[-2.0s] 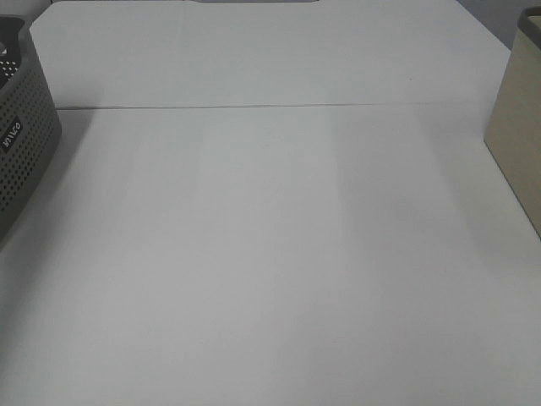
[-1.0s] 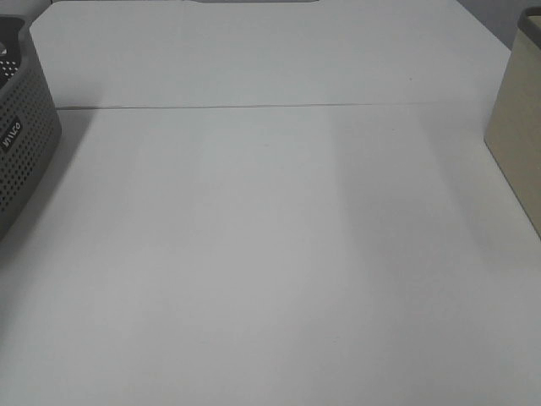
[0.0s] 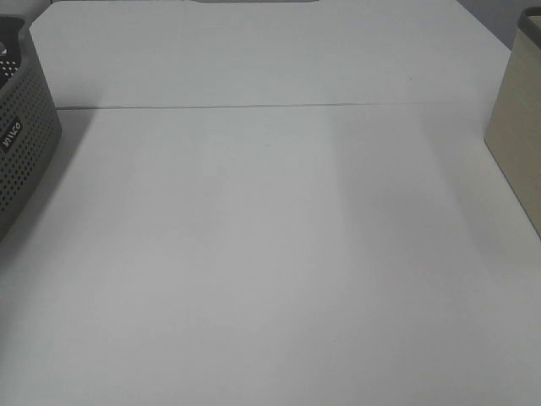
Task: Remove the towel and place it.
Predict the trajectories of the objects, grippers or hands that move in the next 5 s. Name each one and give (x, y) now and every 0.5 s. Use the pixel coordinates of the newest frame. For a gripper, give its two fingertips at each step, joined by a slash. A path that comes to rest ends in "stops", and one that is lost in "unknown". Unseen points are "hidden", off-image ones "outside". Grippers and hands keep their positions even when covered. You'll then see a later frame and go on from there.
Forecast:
dark towel: hidden hidden (5, 64) (34, 82) (51, 84) (59, 84) (65, 83) (70, 82) (71, 82) (74, 82) (95, 80)
right gripper: outside outside outside outside (418, 152)/(418, 137) (306, 148)/(305, 134) (153, 142)/(150, 129) (93, 141)/(90, 128) (95, 139)/(92, 127) (112, 140)/(109, 129) (160, 133)/(156, 121)

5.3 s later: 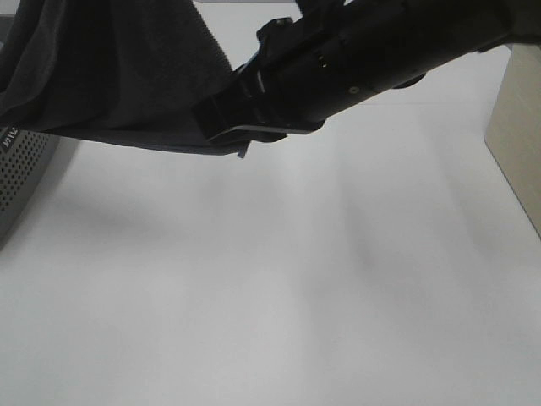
dark towel: (114, 78) (134, 91) (187, 104) (260, 91) (245, 79) (250, 80) (255, 78) (261, 68) (273, 70) (268, 71) (256, 69)

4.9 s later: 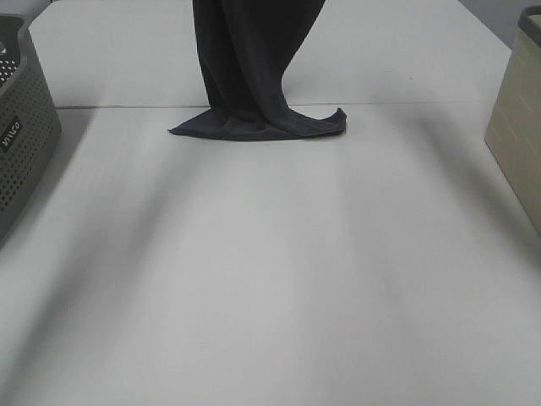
dark towel: (255, 70) (258, 66) (259, 67) (266, 66) (269, 67) (267, 79) (253, 100) (247, 161) (252, 240) (259, 288) (260, 289)
left gripper: outside outside outside outside outside outside outside outside outside (34, 391)/(43, 382) (56, 404)/(64, 404)
right gripper: outside (325, 17)/(330, 20) (325, 44)/(332, 47) outside outside outside outside outside (452, 231)/(461, 246) (454, 370)/(464, 384) (441, 394)/(451, 404)

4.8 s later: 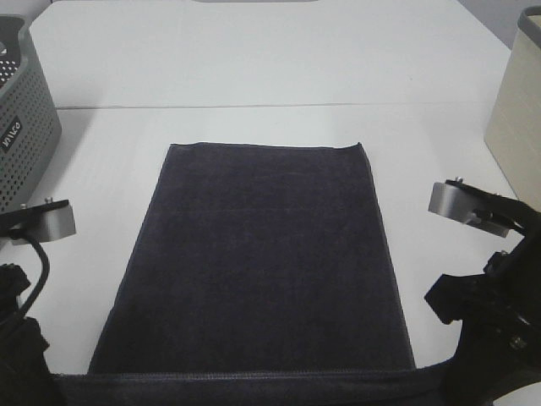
left gripper: (56, 404)/(64, 404) outside outside outside outside (126, 152)/(174, 158) (130, 146)/(179, 149) (139, 159)/(185, 156) (146, 166)/(188, 160) (171, 166)/(213, 161) (179, 166)/(193, 163)
right gripper: (441, 394)/(451, 404) outside outside outside outside (408, 123)/(462, 130) (384, 126)/(435, 134) (355, 140)/(399, 148) (346, 152)/(386, 161) (337, 156)/(369, 162) (344, 159)/(356, 162)

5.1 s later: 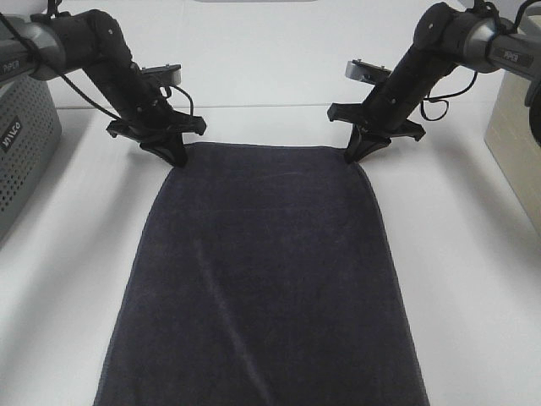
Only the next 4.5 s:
dark towel: (263, 288) (264, 274) (264, 260) (264, 254) (263, 257) (263, 262) (263, 265) stops
left gripper: (179, 166)/(184, 163) (179, 133)/(185, 130) (179, 100)/(185, 97) (179, 89)/(185, 86) (178, 86)/(184, 84) (180, 100)/(186, 97) (180, 102)/(191, 101) (142, 82)/(171, 83) (34, 19)/(99, 22) outside
right gripper: (347, 160)/(353, 162) (344, 124)/(349, 126) (340, 89)/(345, 91) (338, 81)/(343, 83) (335, 96)/(340, 99) (331, 100)/(338, 103) (324, 93)/(342, 94) (321, 94)/(352, 94) outside outside

